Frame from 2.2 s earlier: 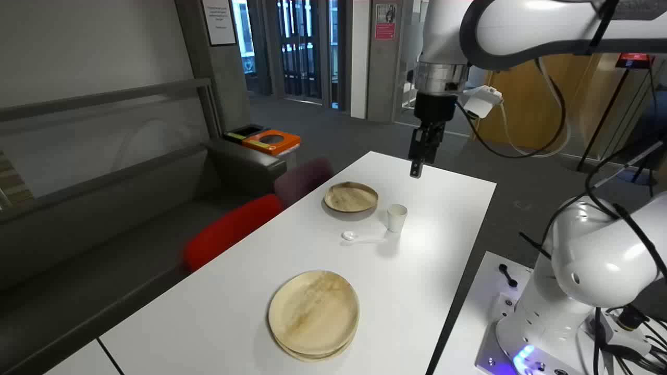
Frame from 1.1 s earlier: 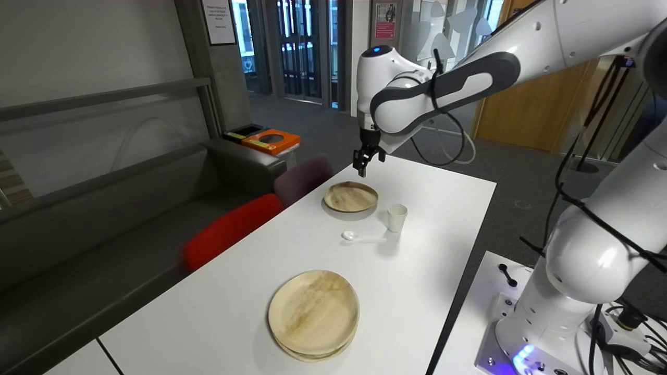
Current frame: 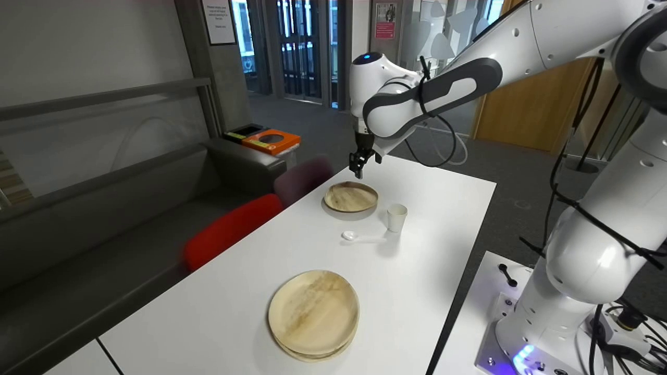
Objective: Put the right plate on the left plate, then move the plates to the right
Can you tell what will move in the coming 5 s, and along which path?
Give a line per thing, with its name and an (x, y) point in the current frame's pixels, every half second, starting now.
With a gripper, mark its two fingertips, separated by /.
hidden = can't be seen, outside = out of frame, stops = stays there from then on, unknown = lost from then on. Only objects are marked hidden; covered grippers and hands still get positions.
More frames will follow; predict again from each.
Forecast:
gripper: (377, 163)/(360, 177) (376, 167)/(359, 182) (366, 171)/(351, 188) (353, 174)/(342, 192) (349, 178)/(338, 195) (350, 181)/(339, 198) (352, 189)/(342, 206) (348, 192)/(339, 210) (346, 194)/(338, 211) (348, 195)/(340, 212) (348, 200)/(343, 210)

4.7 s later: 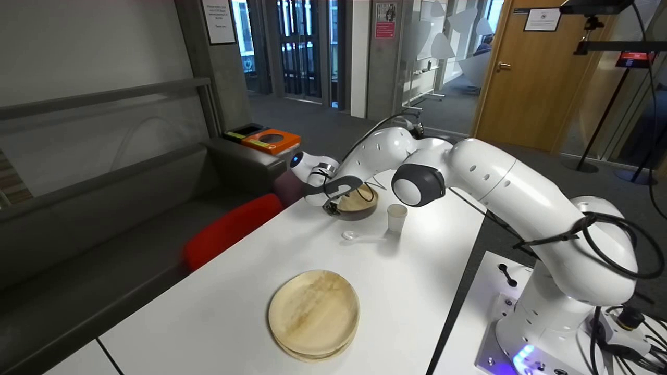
darker wooden plate: (351, 197) (353, 194) (353, 193) (351, 192) (337, 187) (342, 189) (350, 190) (355, 197) (351, 210) (343, 224) (336, 239)
gripper: (348, 196)/(341, 212) (347, 201)/(344, 208) (345, 204)/(345, 205) (340, 199)/(340, 200) (328, 193)/(327, 194) (330, 196)/(329, 197) (341, 194)/(341, 196) (351, 211)/(350, 213) (359, 242)/(359, 244) (356, 249)/(356, 251) (337, 262)/(338, 264)

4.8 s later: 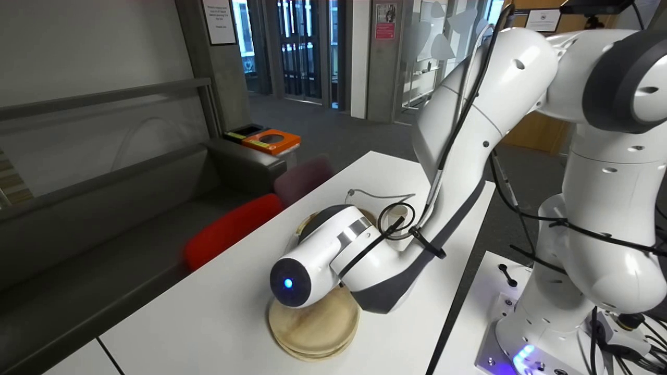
darker wooden plate: (339, 232) (331, 250) (324, 268) (324, 286) (327, 294) (326, 295) (319, 290) stops
gripper: (344, 254)/(345, 256) (336, 268)/(337, 270) (335, 277)/(337, 279) (343, 298)/(345, 300) (362, 326)/(363, 328) (344, 318)/(346, 321) (326, 297)/(337, 317) (334, 279)/(346, 310) (341, 235)/(346, 262) (335, 192)/(328, 212) (328, 200)/(320, 219)

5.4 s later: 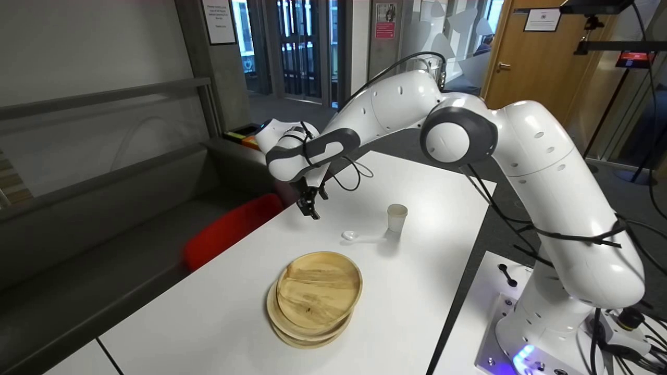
darker wooden plate: (319, 291) (319, 291) (319, 291) (319, 291) (319, 293) (320, 297) (317, 298) (315, 300) (310, 301) (298, 304) (292, 306)
pale wooden plate stack: (310, 304) (310, 304) (310, 304) (309, 304) (308, 304) (307, 305) (306, 306) (304, 306) (301, 308) (291, 310) (285, 312)
gripper: (326, 199)/(319, 218) (334, 214)/(327, 232) (338, 224)/(333, 242) (340, 234)/(337, 251) (338, 239)/(338, 256) (339, 237)/(342, 255) (349, 243)/(353, 260) (356, 252)/(362, 269) (354, 266)/(361, 283) (347, 269)/(350, 287) (342, 269)/(344, 288)

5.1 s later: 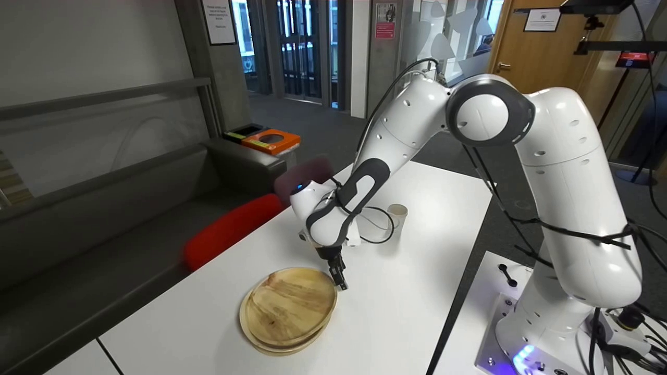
darker wooden plate: (291, 306) (291, 306) (291, 306) (291, 307) (291, 306) (294, 298) (305, 288) (323, 286) (342, 286) (344, 286) (347, 286)
pale wooden plate stack: (285, 312) (285, 312) (285, 312) (285, 312) (286, 310) (290, 302) (301, 291) (320, 288) (339, 288) (342, 288) (346, 288)
gripper: (343, 269)/(345, 288) (341, 257)/(349, 278) (318, 261)/(326, 284) (307, 274)/(315, 296) (299, 295)/(310, 315) (304, 281)/(313, 300) (320, 266)/(325, 285) (335, 264)/(342, 285) (361, 257)/(369, 279) (377, 252)/(385, 273) (375, 254)/(384, 276)

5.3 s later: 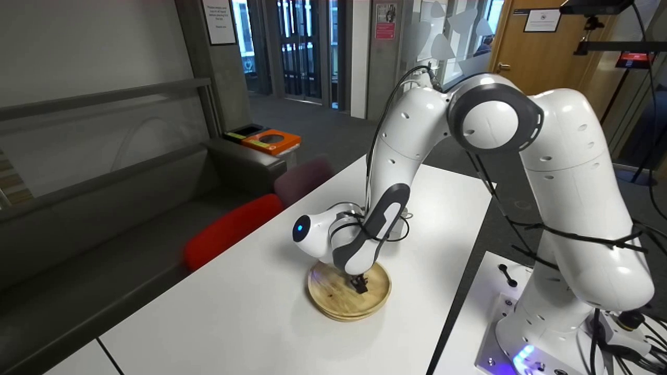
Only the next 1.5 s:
gripper: (363, 259)/(369, 283) (360, 251)/(364, 278) (362, 257)/(356, 284) (360, 254)/(342, 272)

